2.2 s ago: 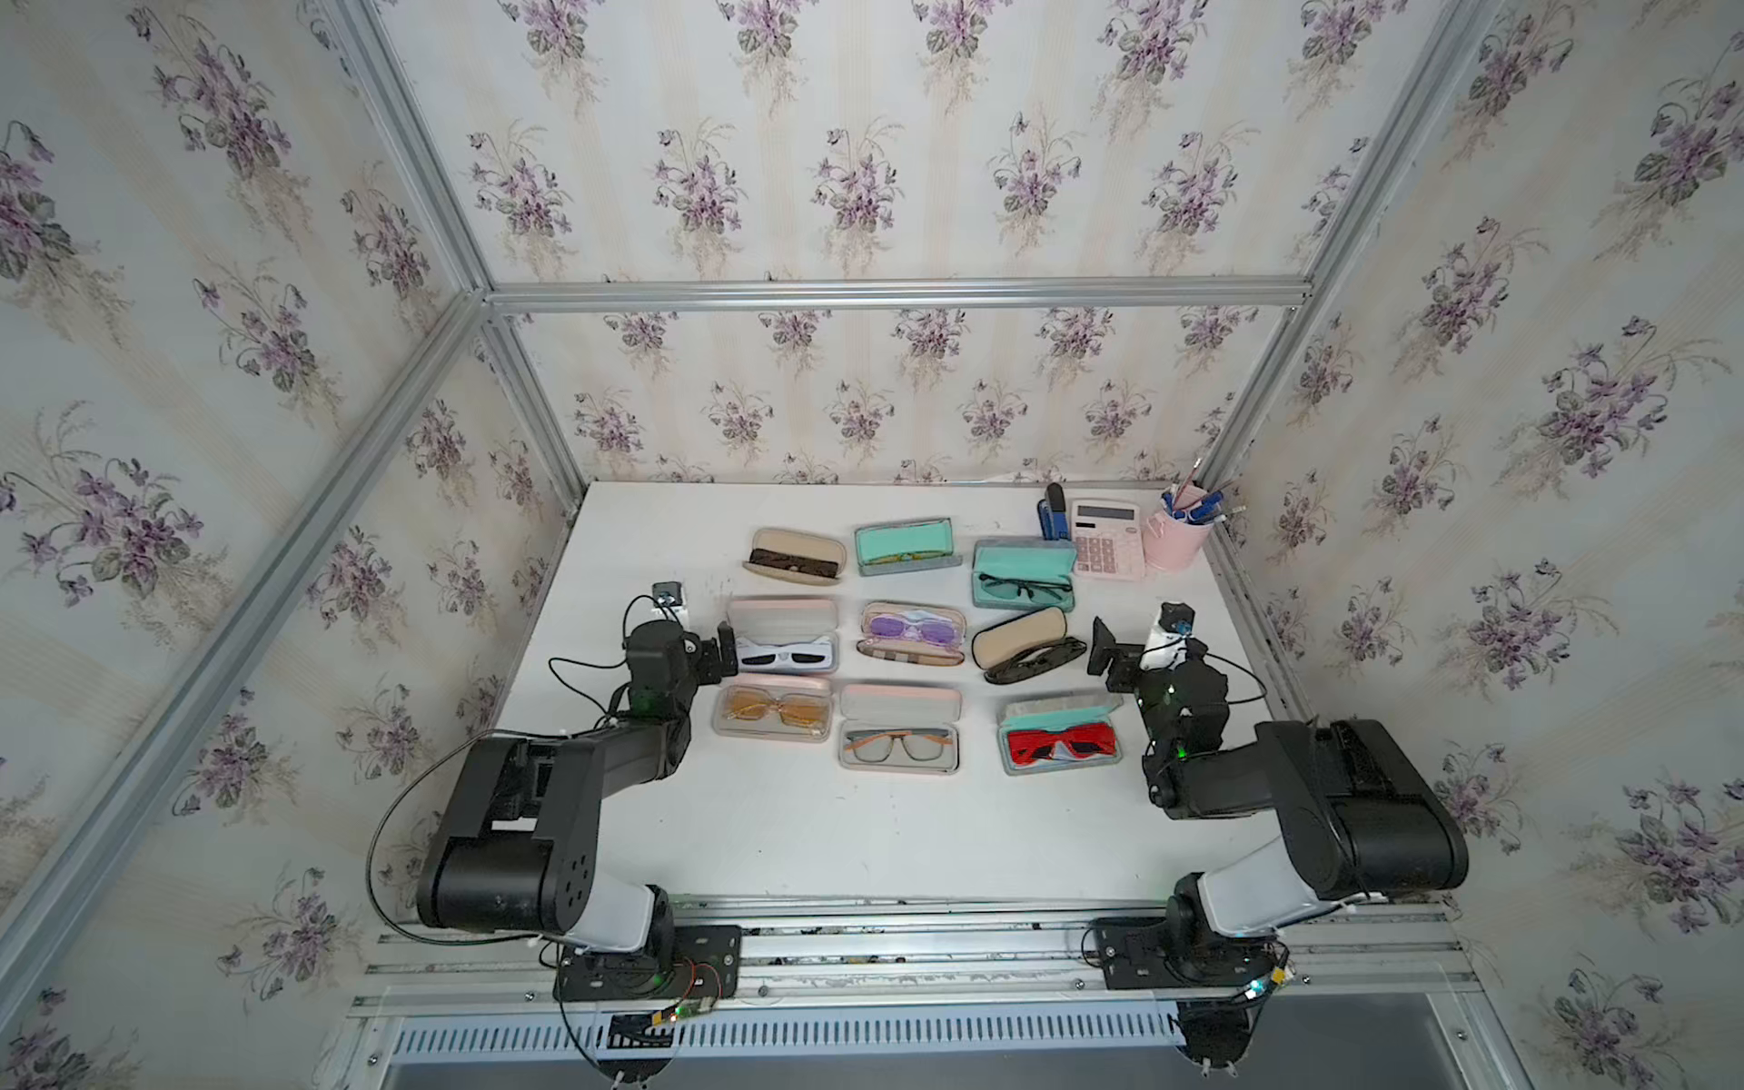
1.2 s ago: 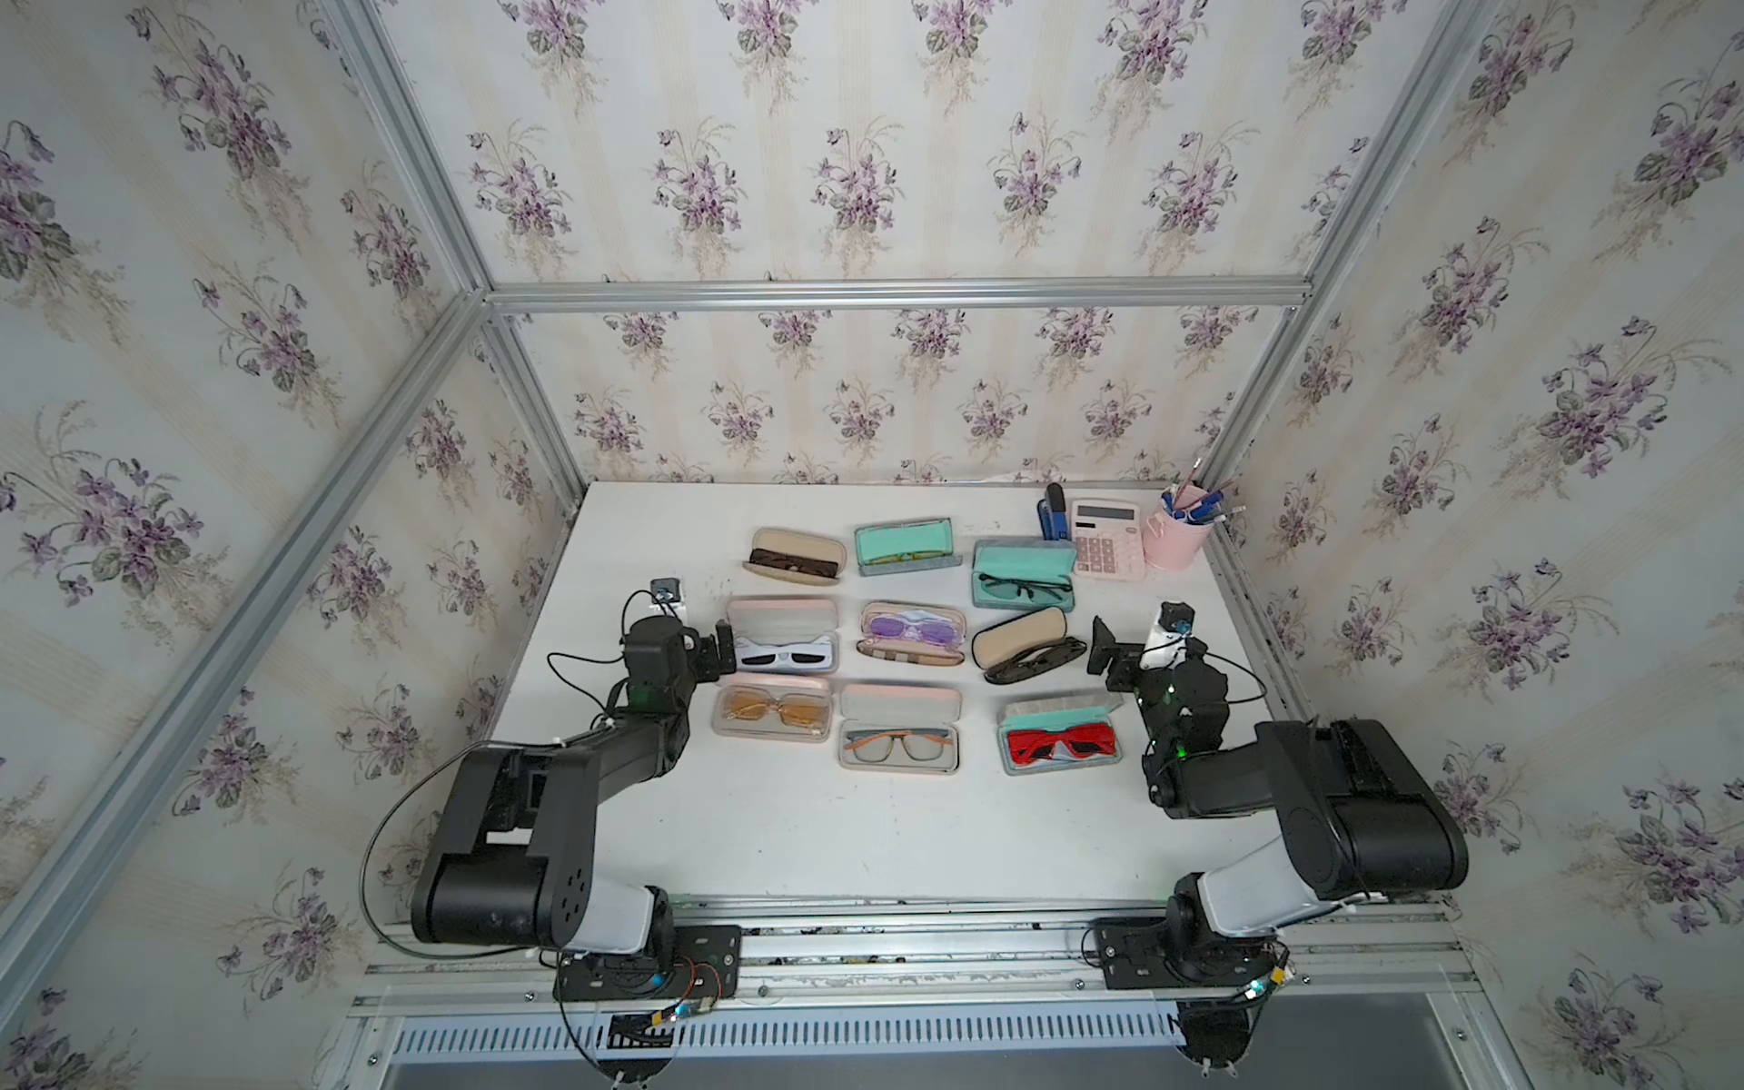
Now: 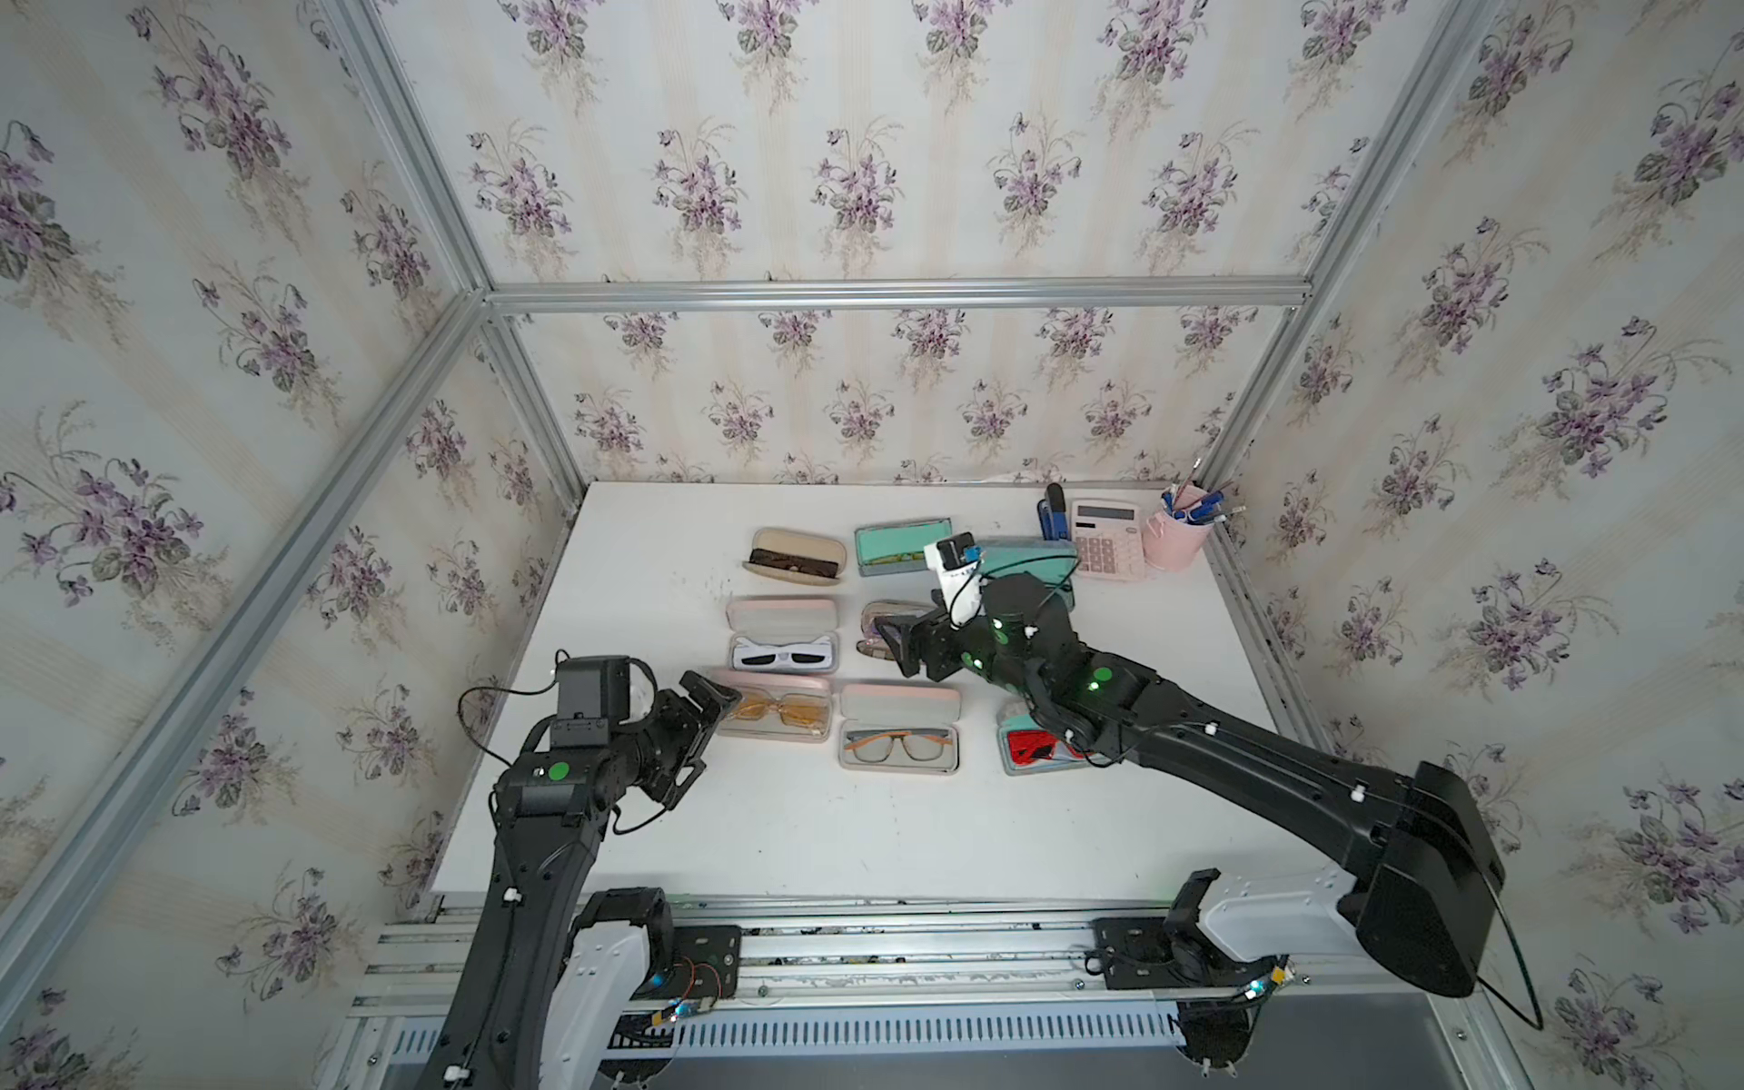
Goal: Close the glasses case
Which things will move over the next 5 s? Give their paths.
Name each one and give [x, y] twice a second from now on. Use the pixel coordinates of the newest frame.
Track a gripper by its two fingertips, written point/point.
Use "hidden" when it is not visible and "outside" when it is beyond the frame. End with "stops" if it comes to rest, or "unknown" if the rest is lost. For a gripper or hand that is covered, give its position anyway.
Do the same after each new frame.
robot's left gripper: [704, 758]/[738, 694] [696, 788]/[713, 741] [708, 767]/[711, 757] [698, 745]/[705, 723] [709, 733]/[715, 713] [715, 729]/[721, 713] stops
robot's right gripper: [876, 620]/[929, 595] [805, 635]/[853, 608] [774, 646]/[816, 620] [773, 660]/[814, 634] [774, 662]/[812, 638] [774, 660]/[810, 637] [777, 661]/[810, 640] [777, 662]/[808, 641] [775, 674]/[803, 654] stops

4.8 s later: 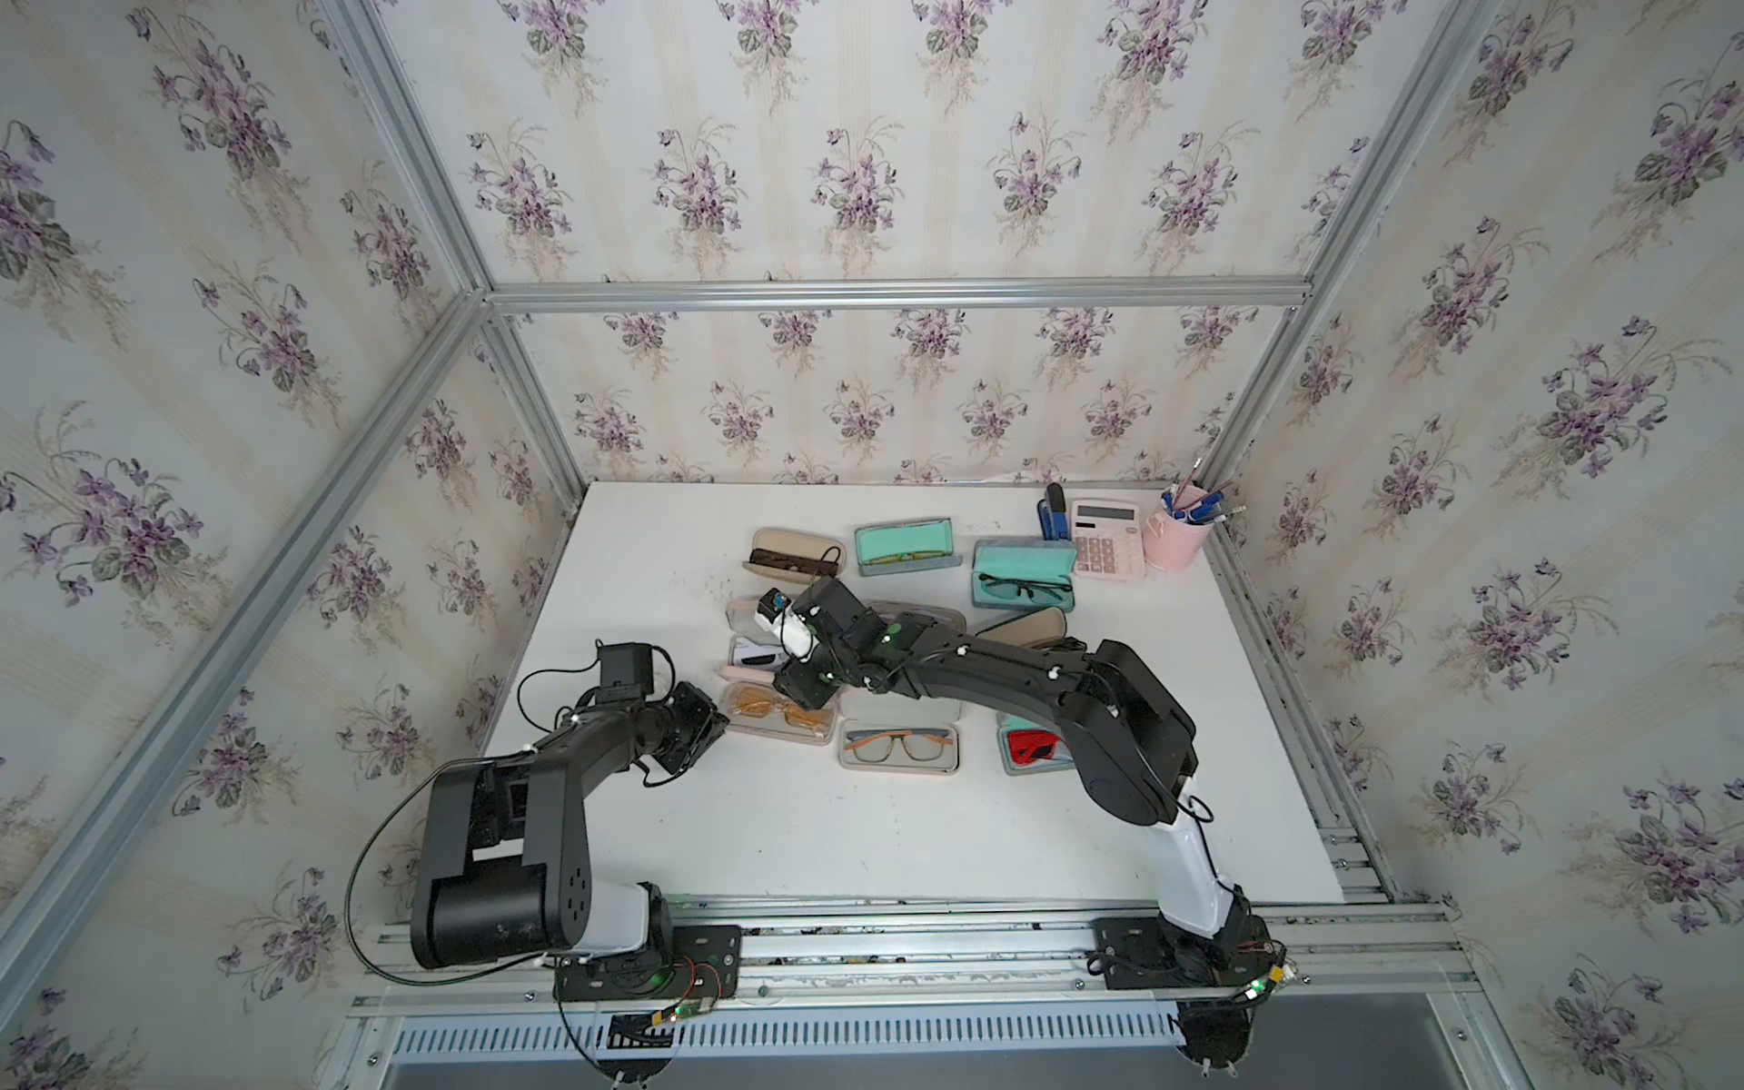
robot's right gripper: [776, 684]/[800, 659] [783, 686]/[795, 673] [784, 684]/[792, 676] [781, 690]/[788, 682] [778, 697]/[784, 689] [773, 704]/[780, 696] [769, 709]/[776, 700] [764, 716]/[771, 707] [762, 722]/[769, 714] stops

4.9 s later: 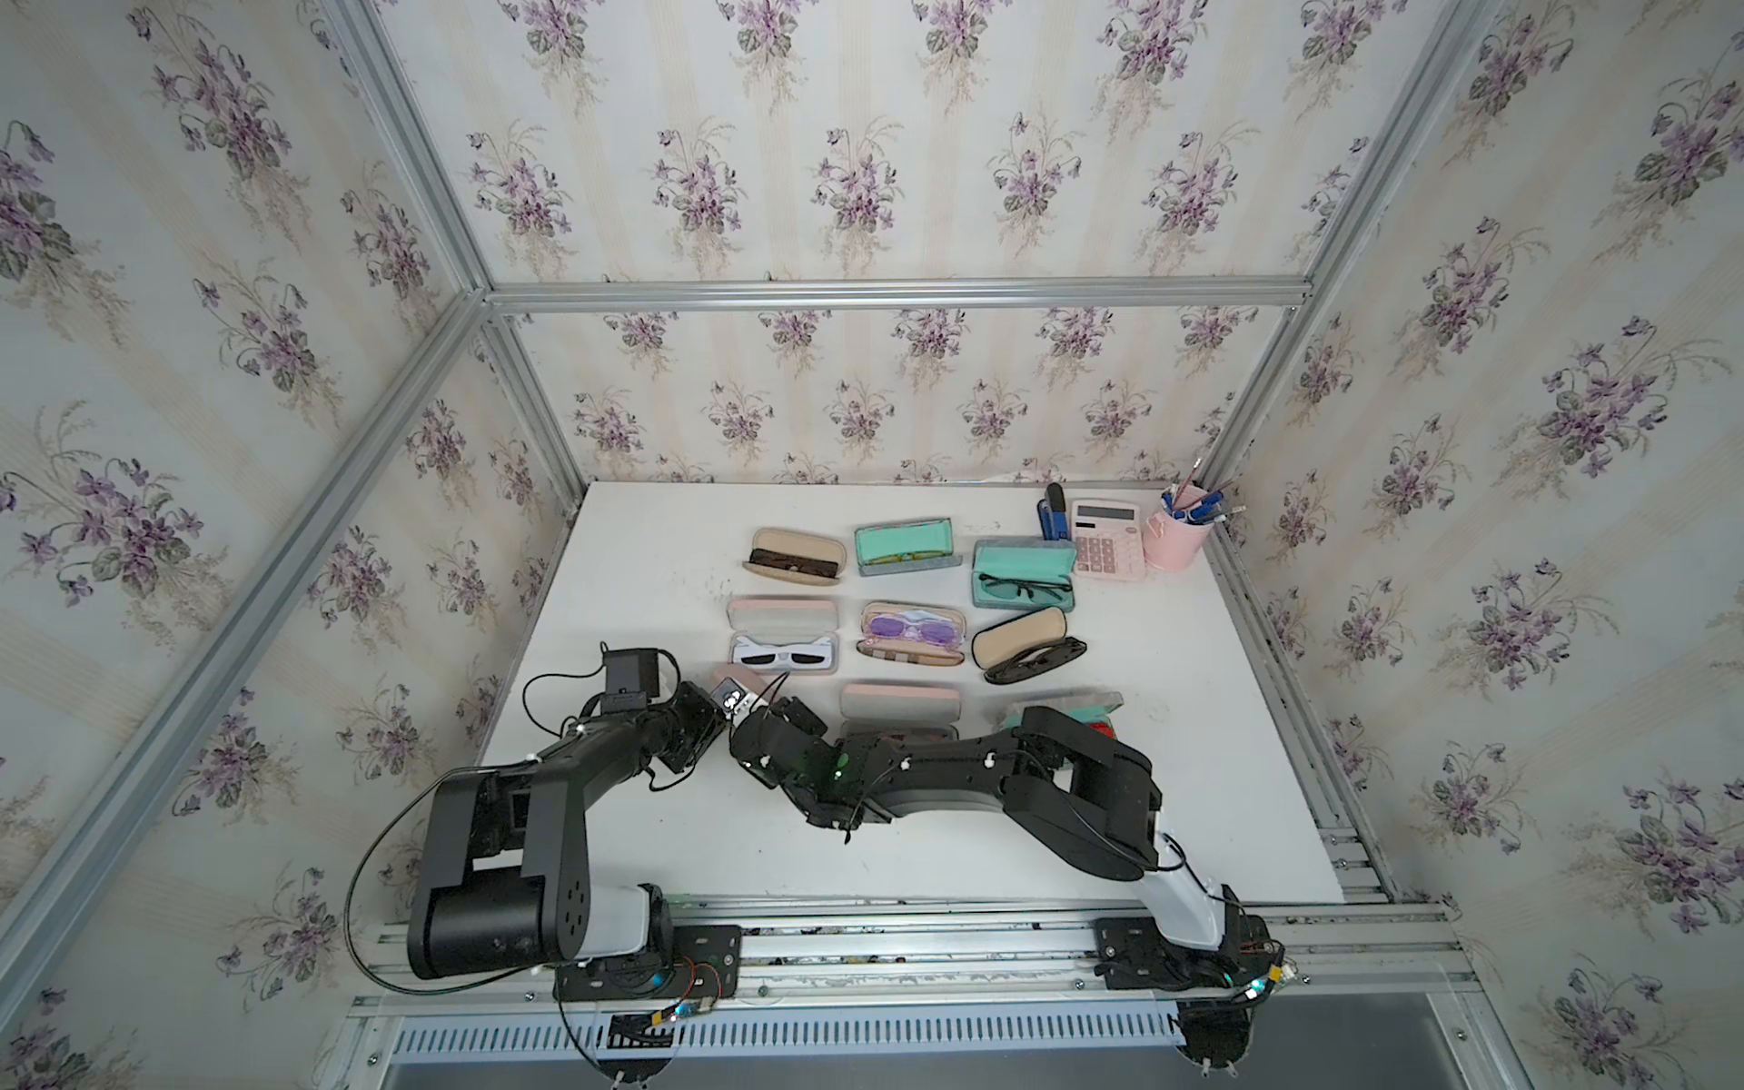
pink case with amber glasses: [763, 714] [763, 714] [762, 714] [760, 714] [760, 714] [760, 714] [760, 714] [760, 714] [773, 701] [792, 693] [793, 695]
robot's left gripper: [723, 729]/[729, 721] [724, 730]/[729, 721] [720, 735]/[726, 725] [712, 751]/[719, 741] [708, 761]/[716, 750] [708, 760]/[715, 749] [710, 758]/[717, 747] [713, 764]/[721, 753] [715, 774]/[726, 761] [716, 777]/[728, 763] [721, 779]/[755, 747]
robot's right gripper: [758, 729]/[766, 721] [757, 732]/[765, 724] [755, 738]/[763, 729] [754, 739]/[762, 731] [749, 755]/[762, 743] [746, 760]/[763, 744] [752, 764]/[767, 747] [769, 763]/[784, 745] [792, 741]/[808, 724] [823, 744]/[839, 723] [824, 772]/[842, 745]

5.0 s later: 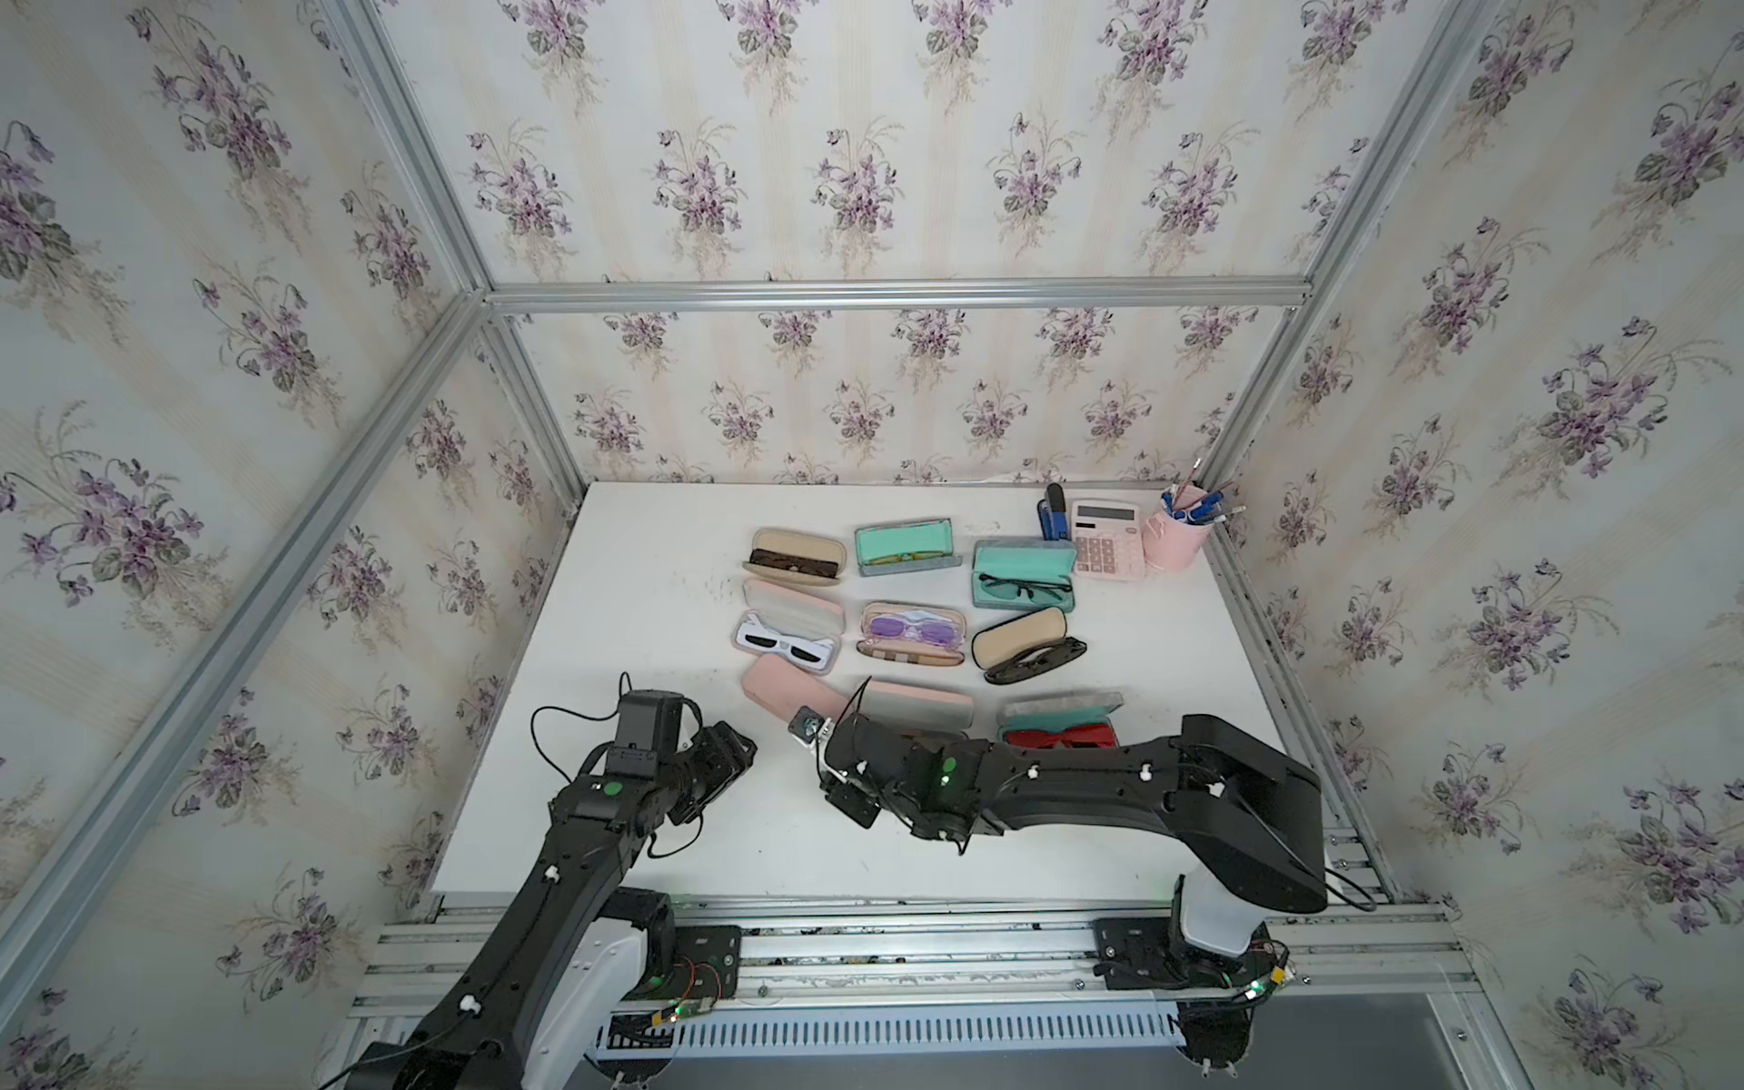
robot's left gripper: [721, 779]/[755, 747] [773, 798]/[813, 778] [813, 779]/[843, 764] [836, 762]/[855, 753] [842, 757]/[857, 749] stops
robot's right gripper: [824, 772]/[842, 745] [855, 717]/[878, 693] [922, 721]/[944, 706] [929, 716]/[945, 706] [921, 716]/[933, 708] [915, 701]/[929, 690] [906, 704]/[921, 690] [901, 693]/[920, 674] [903, 695]/[920, 676] [917, 705]/[925, 696] [920, 706]/[926, 699]

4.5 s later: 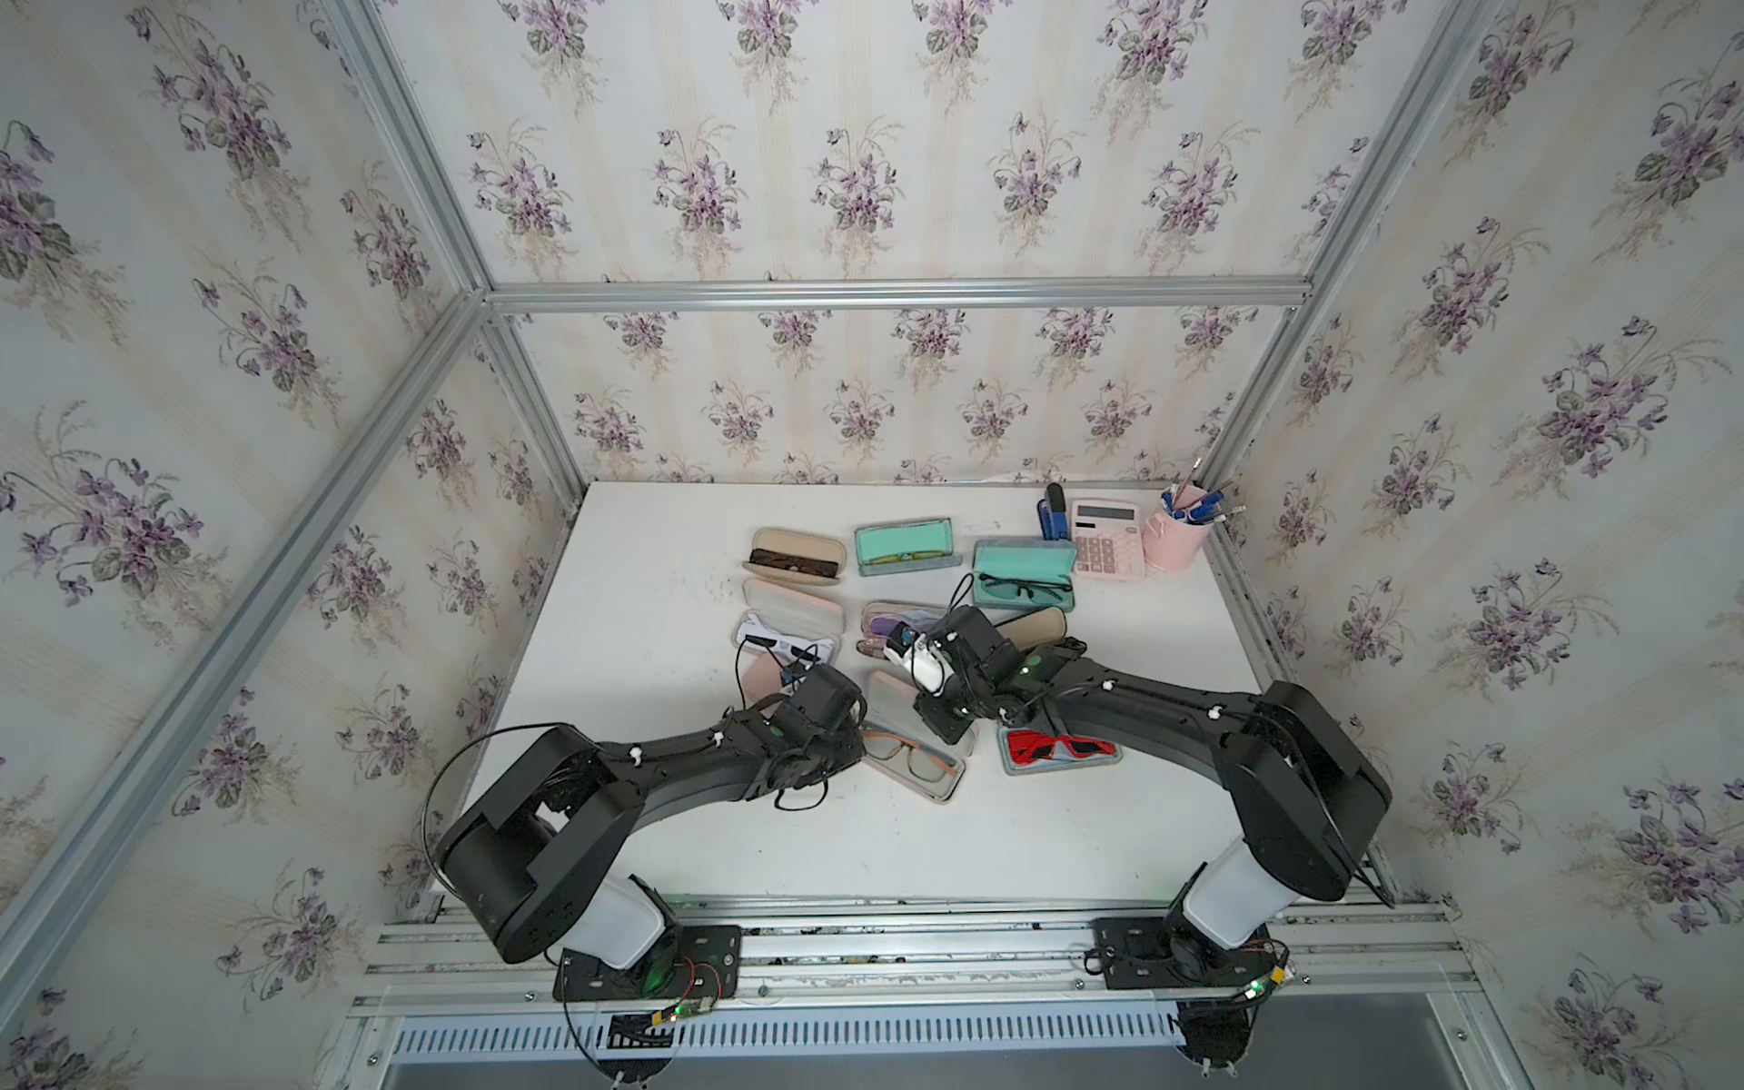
robot's right gripper: [917, 705]/[925, 696] [920, 706]/[926, 699] [920, 703]/[926, 696] [917, 701]/[922, 695] [916, 701]/[921, 695] [913, 705]/[918, 698] [910, 710]/[914, 704] [897, 723]/[903, 716] [892, 730]/[898, 723] stops

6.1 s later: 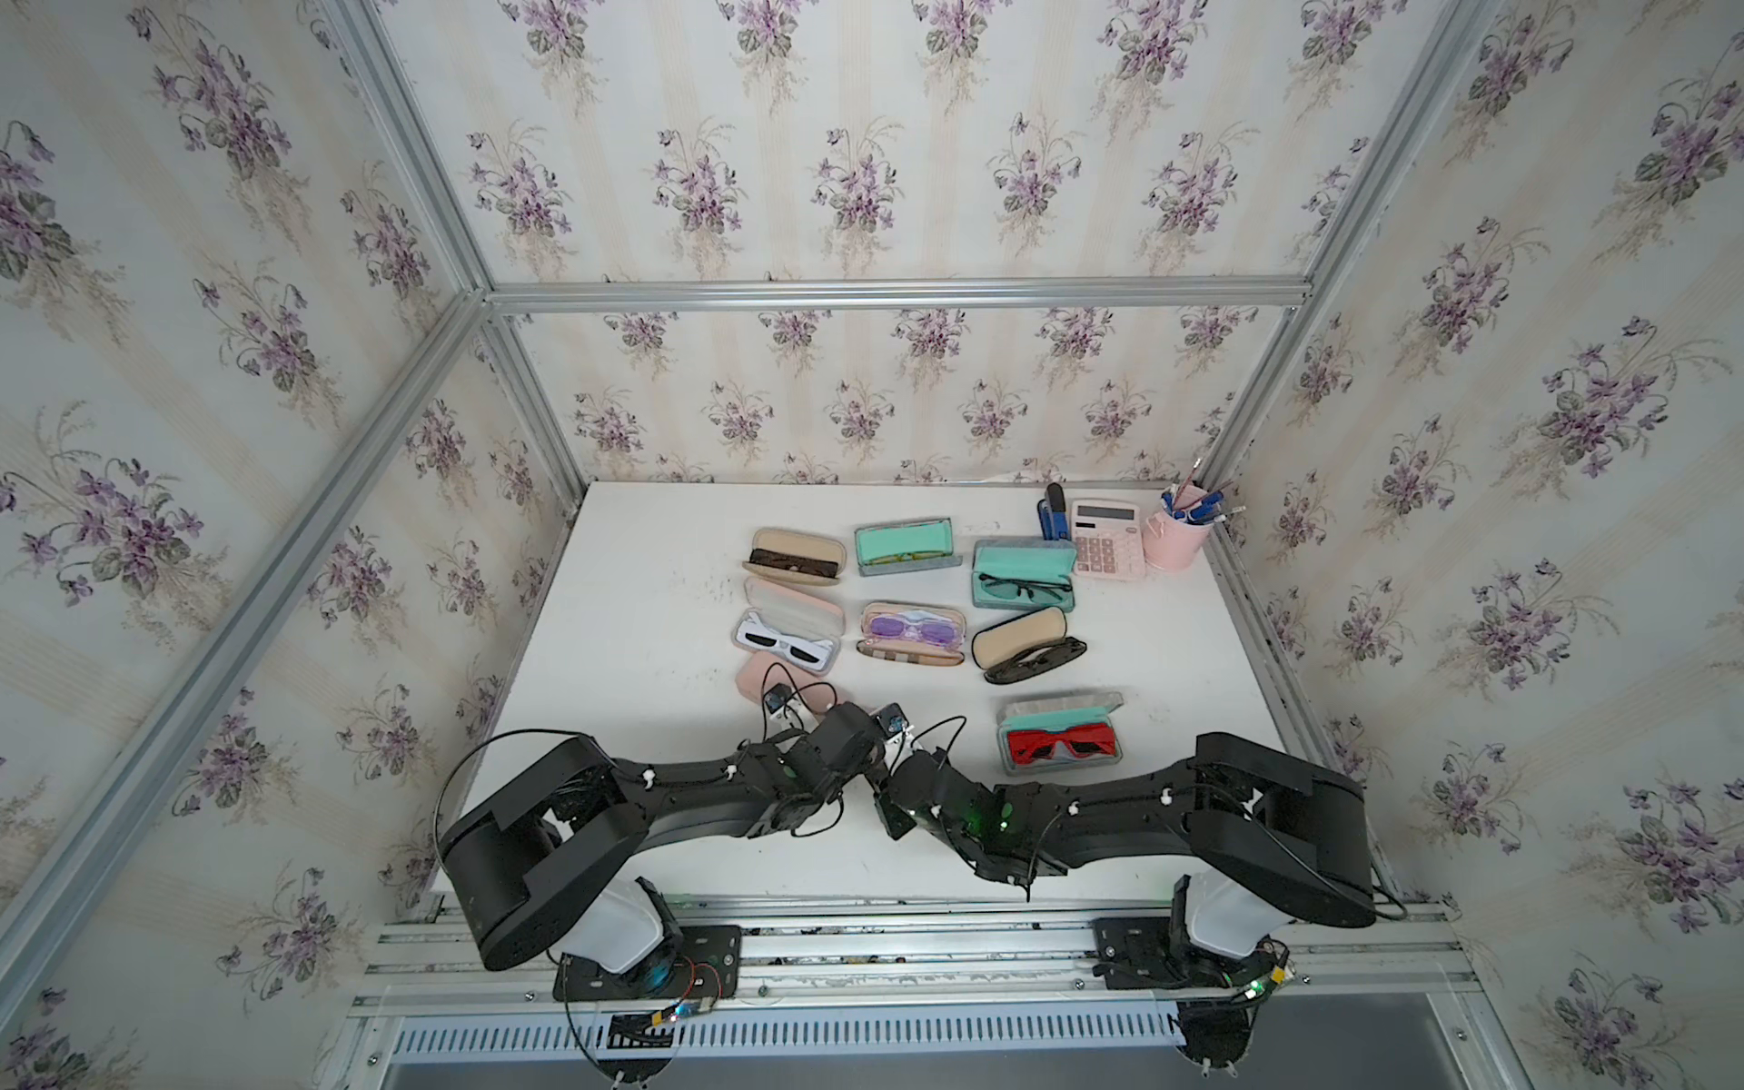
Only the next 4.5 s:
robot's left gripper: [842, 755]/[846, 752] [844, 757]/[847, 755] [840, 768]/[844, 765] [836, 776]/[842, 771] [833, 780]/[841, 774] [820, 791]/[838, 777] [809, 789]/[842, 762] [806, 775]/[837, 751] [762, 753]/[822, 724] [738, 761]/[806, 741]
robot's right gripper: [862, 775]/[881, 761] [864, 781]/[881, 769] [864, 787]/[880, 773] [861, 787]/[877, 773] [860, 785]/[875, 771] [858, 787]/[872, 774] [852, 799]/[865, 786] [862, 805]/[878, 788] [852, 853]/[854, 851] [878, 854]/[878, 853]

